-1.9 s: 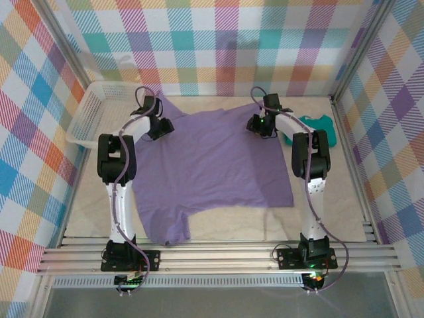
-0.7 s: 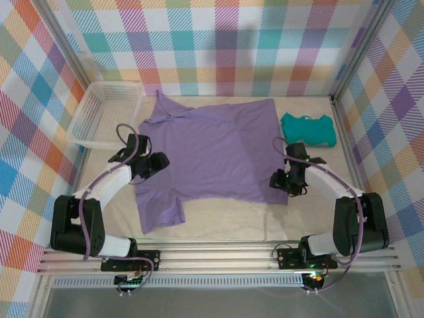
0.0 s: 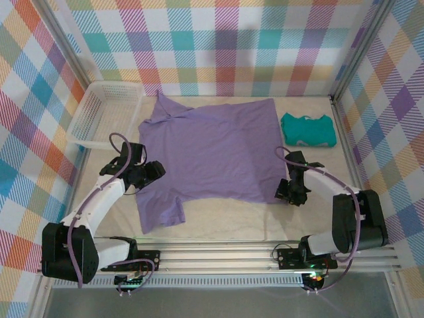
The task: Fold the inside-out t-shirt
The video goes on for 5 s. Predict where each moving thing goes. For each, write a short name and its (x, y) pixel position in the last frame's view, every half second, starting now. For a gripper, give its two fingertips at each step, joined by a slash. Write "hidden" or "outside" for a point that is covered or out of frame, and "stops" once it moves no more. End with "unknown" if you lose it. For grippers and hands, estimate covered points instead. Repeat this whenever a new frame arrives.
purple t-shirt: (205, 157) (205, 158) (205, 157) (205, 157) (205, 157) (206, 152) (207, 146) (208, 140) stops
robot's left gripper: (150, 179)/(161, 172) (142, 202)/(153, 195) (142, 225)/(154, 218) (140, 233)/(150, 226) (149, 226)/(151, 225) (141, 203)/(141, 203) (134, 180)/(134, 180) (133, 155)/(133, 155) (137, 145)/(137, 145) (141, 144)/(147, 136) (150, 164)/(158, 156)
robot's right gripper: (280, 198)/(289, 201) (283, 197)/(283, 197) (279, 187)/(279, 187) (278, 185)/(278, 185) (279, 183)/(279, 183) (287, 186)/(287, 186) (283, 176)/(283, 177) (281, 163)/(281, 163) (281, 154)/(282, 155) (275, 144)/(284, 149) (266, 156)/(273, 158)

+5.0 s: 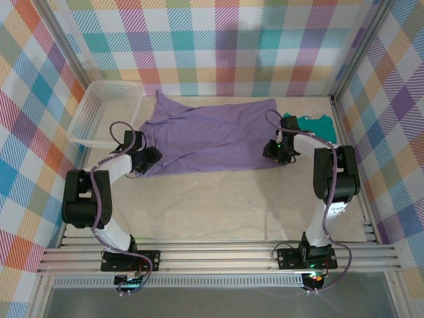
purple t-shirt: (209, 137) (211, 142) (214, 148) (216, 153) stops
robot's left gripper: (150, 164)/(158, 157) (155, 185)/(163, 177) (159, 179)/(169, 173) (165, 188)/(174, 184) (169, 183)/(172, 181) (175, 163)/(176, 163) (171, 147)/(181, 144) (151, 150)/(160, 147) (153, 150)/(156, 150) (150, 149)/(150, 149) (140, 147)/(148, 143)
robot's right gripper: (266, 155)/(273, 158) (282, 181)/(288, 183) (253, 169)/(260, 169) (252, 169)/(259, 169) (252, 169)/(259, 169) (252, 169)/(259, 169) (254, 167)/(264, 167) (255, 163)/(264, 164) (254, 163)/(264, 164) (255, 166)/(265, 167) (268, 165)/(278, 168)

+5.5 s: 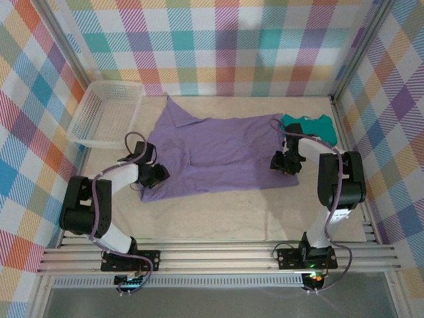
purple t-shirt: (215, 153) (212, 174) (212, 174) (212, 174) (212, 174) (212, 174) (212, 174) (212, 174) (213, 176) (215, 178) (216, 181)
robot's left gripper: (158, 181)/(166, 177) (149, 203)/(157, 197) (150, 161)/(158, 154) (155, 152)/(162, 146) (155, 146)/(163, 140) (160, 133)/(168, 128) (164, 114)/(173, 111) (168, 112)/(169, 111) (167, 110)/(167, 110) (150, 122)/(150, 122) (151, 145)/(151, 145)
robot's right gripper: (274, 169)/(283, 172) (279, 193)/(288, 197) (270, 135)/(279, 139) (278, 126)/(287, 131) (276, 129)/(281, 132) (278, 131)/(278, 131) (276, 130)/(276, 130) (275, 129)/(275, 129) (277, 128)/(277, 128) (282, 124)/(282, 124) (285, 137)/(285, 137)

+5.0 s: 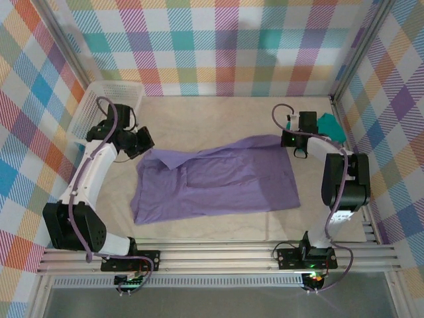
robot's left gripper: (151, 145)/(151, 145) (143, 160)/(143, 160) (144, 165)/(144, 165) (148, 177)/(148, 177) (149, 174)/(149, 174) (149, 175)/(149, 175) (149, 175)/(149, 175) (149, 174)/(149, 174) (148, 182)/(149, 182) (140, 192)/(149, 184) (150, 179)/(159, 170)
robot's right gripper: (285, 137)/(285, 137) (288, 150)/(288, 150) (291, 160)/(291, 160) (264, 163)/(275, 162) (180, 202)/(189, 186) (162, 193)/(175, 173) (172, 181)/(184, 168) (176, 181)/(181, 174) (180, 188)/(181, 187) (185, 192)/(190, 184) (190, 199)/(198, 194)

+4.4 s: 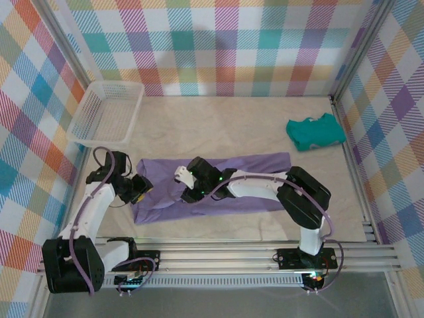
robot's left gripper: (143, 195)/(149, 189) (145, 182)/(155, 172) (154, 176)/(163, 167) (150, 178)/(160, 170) (149, 176)/(159, 168) (146, 172)/(157, 164) (128, 177)/(145, 163) (136, 187)/(155, 175) (137, 188)/(158, 177) (150, 183)/(164, 178) (171, 183)/(173, 182)
robot's right gripper: (184, 194)/(188, 186) (191, 197)/(198, 192) (187, 199)/(192, 197) (190, 196)/(190, 196) (194, 194)/(194, 194) (205, 196)/(210, 195) (192, 194)/(194, 194) (191, 190)/(194, 190) (192, 191)/(195, 191) (195, 191)/(198, 190) (197, 191)/(200, 190)

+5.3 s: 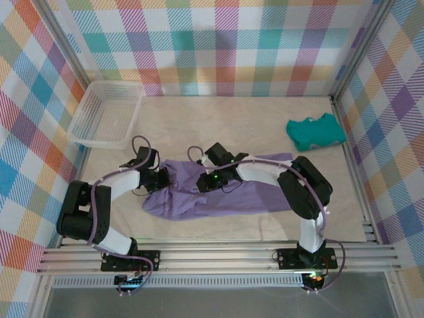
purple t-shirt: (224, 186) (205, 183) (186, 181) (168, 178) (168, 178) (178, 180) (178, 180) (181, 178) (187, 176) (191, 178) (191, 178)
robot's left gripper: (167, 183)/(168, 183) (141, 174)/(141, 174) (104, 149)/(104, 149) (102, 150)/(102, 150) (181, 162)/(185, 163) (171, 169)/(187, 164) (171, 189)/(182, 183) (191, 183)/(191, 182) (221, 189)/(224, 190) (199, 162)/(210, 162) (166, 172)/(177, 167)
robot's right gripper: (200, 188)/(202, 188) (212, 177)/(217, 175) (217, 168)/(224, 167) (219, 168)/(226, 166) (238, 161)/(246, 159) (221, 167)/(229, 165) (193, 169)/(200, 166) (201, 157)/(202, 157) (216, 141)/(220, 142) (234, 158)/(241, 159) (216, 187)/(222, 187)

